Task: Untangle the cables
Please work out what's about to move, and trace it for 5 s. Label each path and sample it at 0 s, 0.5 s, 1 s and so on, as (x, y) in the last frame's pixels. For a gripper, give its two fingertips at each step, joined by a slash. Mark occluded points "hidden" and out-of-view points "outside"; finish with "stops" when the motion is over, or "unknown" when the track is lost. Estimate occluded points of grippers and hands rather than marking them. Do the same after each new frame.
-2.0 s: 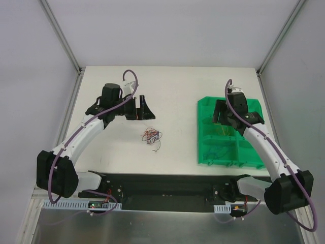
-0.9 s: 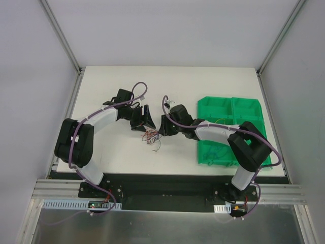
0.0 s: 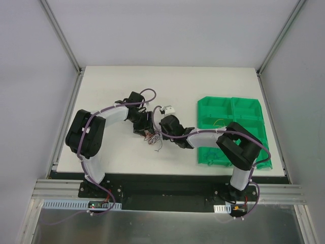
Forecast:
dark purple cable: (155, 139) (167, 127) (183, 93) (180, 106) (179, 114) (184, 114) (188, 114) (177, 124) (165, 131) (159, 137) (159, 140)
red-orange cable: (150, 136) (149, 134) (145, 133) (142, 131) stops
robot's left gripper: (146, 135)/(154, 133) (144, 134)/(152, 133) (140, 132)/(148, 130) (132, 124)/(143, 122) (135, 113)/(148, 114) (143, 113)/(154, 115) (154, 117)/(160, 121) (156, 116)/(162, 125) (153, 113)/(159, 124) (158, 118)/(161, 124) (161, 125)/(161, 125)
robot's right gripper: (163, 131)/(163, 131) (188, 113)/(188, 113) (208, 67)/(208, 67) (211, 65)/(211, 65) (192, 98)/(192, 98) (198, 94)/(198, 94) (205, 88)/(205, 88) (189, 102)/(189, 102) (172, 112)/(172, 112) (163, 118)/(163, 118) (162, 119)/(162, 119)

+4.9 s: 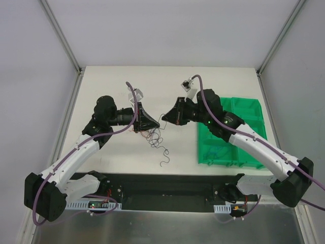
dark purple cable: (158, 139) (162, 141) (166, 130) (162, 111) (148, 110) (149, 104) (150, 99) (148, 97) (135, 95) (97, 93) (128, 105)
robot's left gripper: (160, 124)/(160, 125) (164, 120)/(164, 121) (154, 109)/(153, 110) (149, 83)/(149, 83) (139, 71)/(139, 72) (143, 79)/(144, 79) (121, 54)/(122, 54) (109, 53)/(110, 53) (92, 53)/(93, 53) (73, 56)/(74, 55) (112, 66)/(113, 66)
robot's right gripper: (162, 118)/(162, 118) (157, 120)/(159, 119) (171, 129)/(174, 128) (174, 136)/(182, 135) (174, 143)/(186, 136) (174, 148)/(185, 136) (194, 144)/(210, 142) (209, 138)/(225, 140) (217, 137)/(233, 137) (241, 133)/(259, 138) (179, 120)/(195, 110)

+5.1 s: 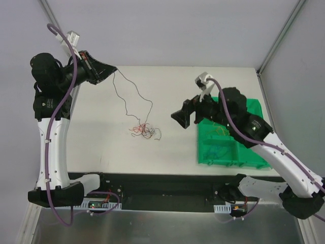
dark purple cable: (134, 107) (138, 119) (155, 126) (149, 128) (160, 116) (203, 97) (222, 90) (222, 91) (222, 92) (223, 87) (225, 82)
robot's left gripper: (116, 66)/(117, 66) (144, 77)/(145, 77) (147, 86)/(147, 86) (147, 86)/(147, 86) (134, 86)/(139, 84) stops
robot's right gripper: (172, 114)/(186, 103) (153, 90)/(163, 80) (136, 99)/(151, 89) (140, 96)/(144, 93) (161, 86)/(161, 86) (225, 32)/(225, 32) (230, 47)/(230, 47) (235, 46)/(235, 46) (241, 54)/(241, 54) (242, 46)/(242, 46) (243, 46)/(243, 46)

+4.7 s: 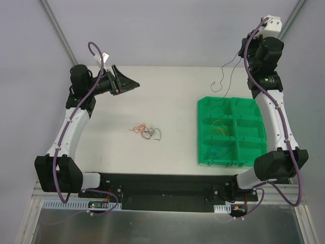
dark purple cable: (223, 83) (226, 82) (228, 80) (227, 85) (222, 96) (217, 106) stops
robot's left gripper: (134, 86)/(139, 83) (134, 86)/(139, 83) (135, 86)/(139, 84) (135, 86)/(139, 84) (135, 86)/(139, 84) (135, 86)/(139, 84) (135, 86)/(139, 84) (136, 87)/(141, 84) (144, 93)/(148, 90) (143, 117)/(149, 113) (147, 125)/(153, 121)
robot's right gripper: (245, 39)/(245, 39) (240, 61)/(240, 61) (250, 47)/(250, 47) (251, 46)/(251, 46) (245, 65)/(245, 65) (226, 92)/(226, 92) (227, 106)/(227, 106) (218, 105)/(228, 107) (184, 114)/(195, 114) (158, 129)/(165, 128) (154, 130)/(157, 129)

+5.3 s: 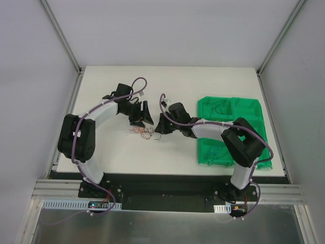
white cable: (152, 132) (153, 128) (166, 107) (184, 91) (222, 95) (214, 93) (227, 99) (239, 97) (253, 103) (262, 97) (267, 108)
red-orange cable: (140, 130) (140, 132) (136, 132) (133, 132) (130, 130) (129, 130) (138, 137) (149, 145) (157, 151) stops
brown cable: (151, 134) (152, 133) (148, 130) (143, 128) (144, 126) (145, 125) (153, 136) (162, 148) (170, 158) stops
robot's left gripper: (146, 125)/(153, 123) (149, 131)/(158, 130) (144, 132)/(153, 129) (139, 129)/(148, 126) (134, 126)/(143, 122) (126, 122)/(136, 118) (133, 115)/(143, 114) (159, 119)/(165, 124) (160, 122)/(166, 128) stops
robot's right gripper: (155, 130)/(155, 130) (155, 122)/(155, 122) (176, 78)/(176, 78) (217, 52)/(217, 52) (267, 57)/(267, 57) (252, 62)/(252, 62) (269, 70)/(269, 70) (266, 54)/(266, 54) outside (298, 25)/(298, 25) (313, 32)/(313, 32)

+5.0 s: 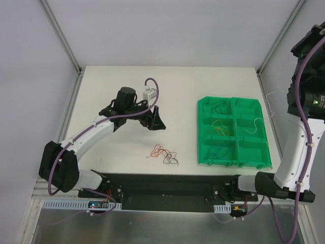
white cable: (267, 108) (261, 116) (257, 121) (253, 126) (250, 132) stops
brown cable: (170, 158) (170, 158) (170, 158) (170, 158) (170, 158) (170, 158) (170, 158) (170, 157) (170, 156) (169, 154) (168, 146)
robot's left gripper: (159, 121)/(166, 127) (157, 122)/(165, 126) (158, 122)/(165, 127) (159, 124)/(167, 129) (157, 124)/(166, 129) (157, 124)/(165, 129) (158, 124)/(166, 129) (162, 135)/(168, 136) (156, 143)/(163, 143) (152, 141)/(162, 143) (154, 147)/(164, 150)
robot's right gripper: (313, 32)/(313, 32) (300, 58)/(300, 58) (263, 93)/(263, 93) (259, 116)/(259, 116) (245, 127)/(245, 127) (239, 122)/(250, 127) (208, 120)/(222, 120) (175, 159)/(185, 153) (170, 154)/(178, 152) (167, 151)/(174, 150) (170, 143)/(170, 143)

